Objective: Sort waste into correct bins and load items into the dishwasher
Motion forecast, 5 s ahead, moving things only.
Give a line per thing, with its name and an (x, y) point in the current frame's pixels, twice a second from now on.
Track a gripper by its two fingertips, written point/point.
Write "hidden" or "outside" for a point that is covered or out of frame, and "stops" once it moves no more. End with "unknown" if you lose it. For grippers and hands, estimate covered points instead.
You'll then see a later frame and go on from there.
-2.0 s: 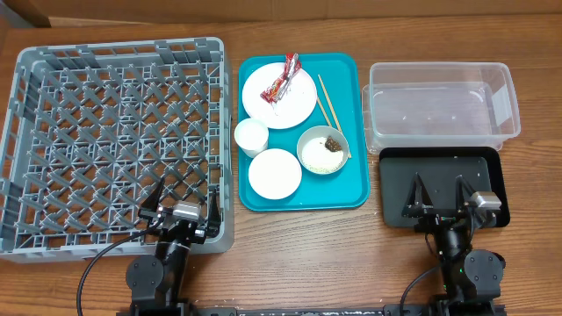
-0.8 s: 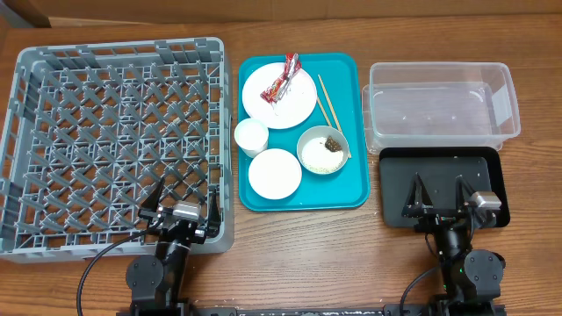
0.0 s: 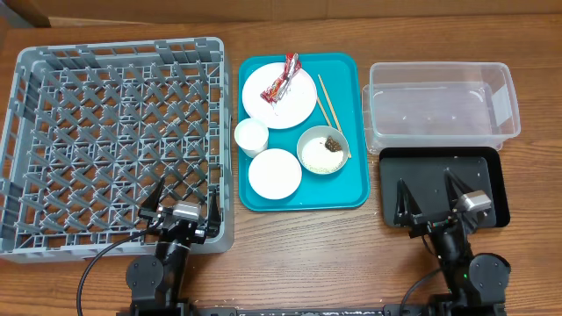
crumpled white napkin: (289, 97) (289, 97) (289, 97) (289, 97) hidden hidden hidden (301, 87) (358, 104) (403, 118) (403, 118)
robot's right gripper: (401, 180)/(444, 171) (403, 154)/(453, 137) (362, 116)/(404, 98) (279, 71)/(316, 63) (278, 74)/(312, 84) (276, 94)/(305, 102) (295, 102)/(296, 102) (319, 66)/(319, 66) (399, 74)/(417, 83) (333, 41)/(370, 60) (280, 74)/(310, 88)

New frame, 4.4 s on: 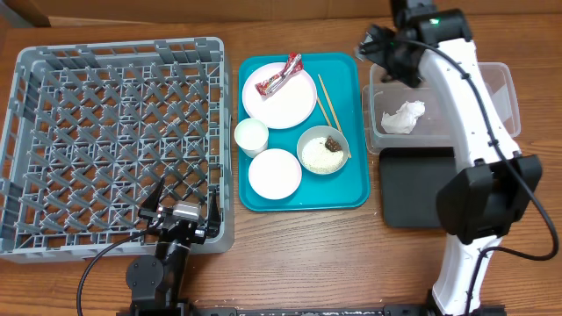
red snack wrapper: (279, 75) (278, 73) (276, 72) (293, 69) (337, 63) (381, 56) (404, 75) (401, 97) stops
robot's right gripper: (358, 51)/(396, 71) (277, 63)/(309, 78) (275, 77)/(304, 90) (272, 68)/(292, 79) (281, 77)/(281, 77) (315, 64)/(316, 64) (427, 75)/(432, 78) (402, 72)/(422, 83) (305, 111)/(329, 114) (292, 149)/(311, 150) (297, 147)/(306, 148)

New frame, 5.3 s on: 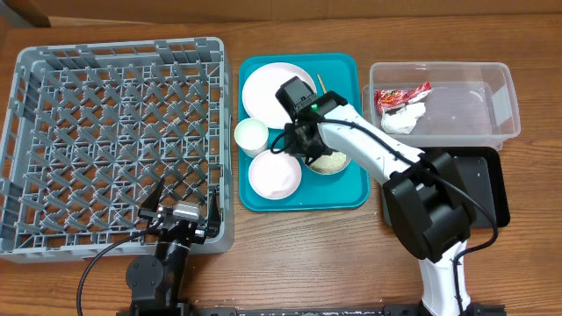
grey bowl: (326, 150) (343, 151) (361, 152) (390, 165) (409, 174) (420, 180) (421, 178) (423, 176) (425, 175) (416, 174) (407, 174)
white rice: (326, 155) (343, 156) (360, 156) (389, 170) hidden hidden hidden hidden (420, 200) stops
robot's right gripper: (301, 150)/(306, 150) (308, 148)/(308, 148) (329, 144)/(329, 144) (364, 157)/(364, 157) (394, 162)/(395, 162) (414, 171)/(414, 171) (415, 172)/(415, 172) (414, 167)/(414, 167) (435, 166)/(435, 166) (433, 168)/(433, 169) (413, 163)/(413, 163)

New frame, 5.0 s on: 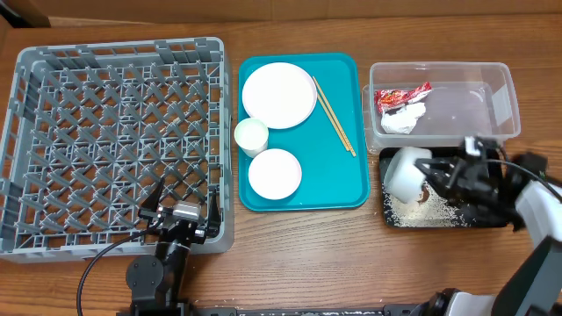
grey bowl: (407, 174) (411, 170) (415, 166) (414, 164) (404, 162) (368, 157) (341, 162) (333, 167) (329, 168) stops
robot's right gripper: (413, 163)/(413, 163) (361, 136)/(361, 136) (393, 144)/(393, 144) (419, 165)/(419, 165) (419, 164)/(419, 164) (354, 145)/(354, 145) (319, 166)/(320, 166) (309, 169)/(319, 168) (280, 127)/(299, 125) (262, 132)/(279, 133) (268, 136)/(277, 136)

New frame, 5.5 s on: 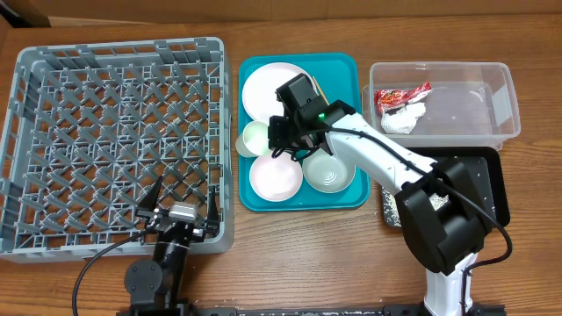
white cup: (255, 140) (285, 101) (292, 95) (294, 103) (288, 118) (278, 135) (272, 139) (266, 139) (215, 106) (161, 66) (126, 19)
robot's left gripper: (163, 178)/(211, 187) (172, 164)/(218, 175) (258, 135)/(260, 138) (265, 156)/(261, 127) (269, 158)/(265, 130) (268, 154)/(265, 129) (268, 153)/(266, 132) (268, 148)/(266, 134) (224, 104)/(224, 110) (159, 71)/(157, 70) (121, 15)/outside
robot's right gripper: (274, 140)/(274, 140) (316, 95)/(316, 95) (317, 101)/(317, 101) (315, 106)/(315, 106) (316, 123)/(316, 123) (298, 140)/(298, 140) (284, 144)/(284, 144) (281, 142)/(283, 143) (301, 129)/(310, 136) stops

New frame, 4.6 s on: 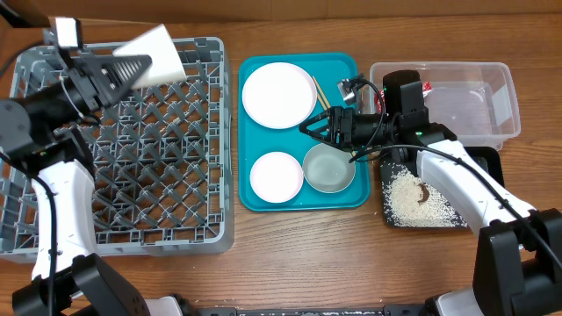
white cup: (151, 58) (120, 10) (151, 88) (180, 155) (179, 205) (188, 217) (194, 221) (199, 222) stops
robot's left gripper: (153, 62)/(149, 59) (113, 8)/outside (123, 74)/(133, 51) (162, 158)/(190, 146) (160, 207)/(190, 197) (170, 219)/(197, 208) (173, 224)/(206, 211) (172, 222)/(207, 207) (197, 155)/(239, 153) (252, 142)/(281, 153) (260, 155)/(272, 161)
robot's right gripper: (301, 129)/(312, 134) (297, 131)/(313, 138) (298, 132)/(316, 139) (299, 134)/(319, 141) (300, 137)/(320, 144) (300, 137)/(320, 144) (300, 138)/(320, 145) (300, 138)/(320, 145) (347, 142)/(382, 152) (384, 162)/(425, 177) (383, 162)/(424, 177)

